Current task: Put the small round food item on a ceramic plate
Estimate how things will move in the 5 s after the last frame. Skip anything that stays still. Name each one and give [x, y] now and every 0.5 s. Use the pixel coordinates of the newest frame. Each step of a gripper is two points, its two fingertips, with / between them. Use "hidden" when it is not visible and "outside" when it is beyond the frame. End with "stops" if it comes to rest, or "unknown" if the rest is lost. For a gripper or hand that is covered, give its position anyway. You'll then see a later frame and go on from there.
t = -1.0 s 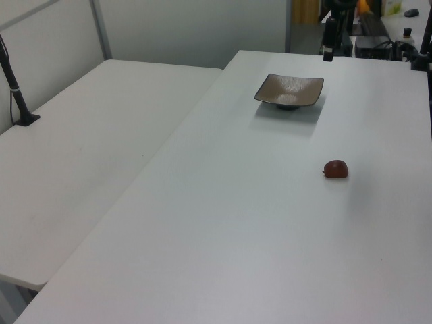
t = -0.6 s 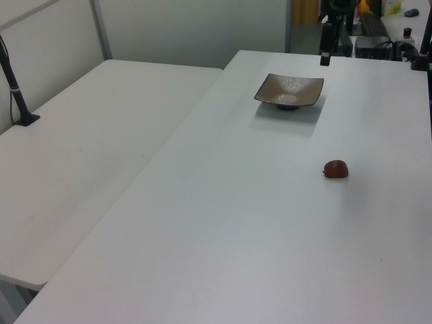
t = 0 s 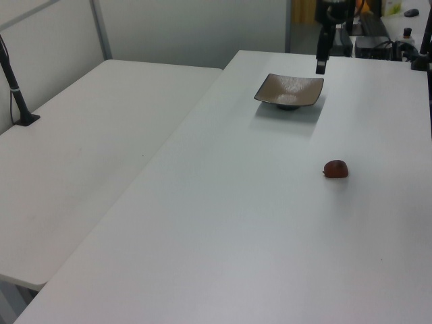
small round brown food item: [335, 169] [335, 169] [335, 169] [335, 169] [335, 169] [335, 169] [335, 166] [335, 142] [333, 89] [331, 67] [317, 58]
gripper: [325, 61]/[321, 74] [331, 81]/[332, 95] [345, 101]/[348, 116] [344, 126]/[347, 142] [336, 149]/[339, 167] [335, 166]/[338, 183] [335, 173]/[336, 178] [336, 147]/[336, 151] [335, 91]/[334, 93] [333, 74]/[332, 76] [315, 60]/[314, 62]

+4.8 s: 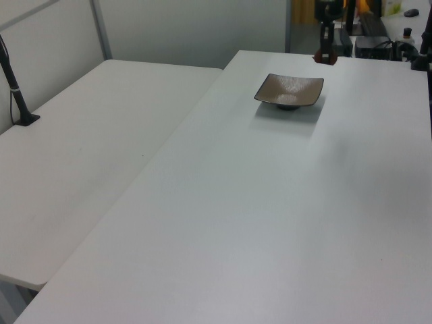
small round brown food item: [325, 57] [306, 59] [295, 76] [292, 87] [290, 92] stops
gripper: [326, 63]/[326, 65] [305, 62]/[304, 64] [294, 79]/[293, 81] [292, 91]/[291, 94] [296, 86]/[290, 96] [297, 85]/[290, 97] [294, 65]/[286, 77] [326, 21]/[318, 31] [338, 19]/[333, 28] [345, 33]/[342, 43] [332, 43]/[327, 54]

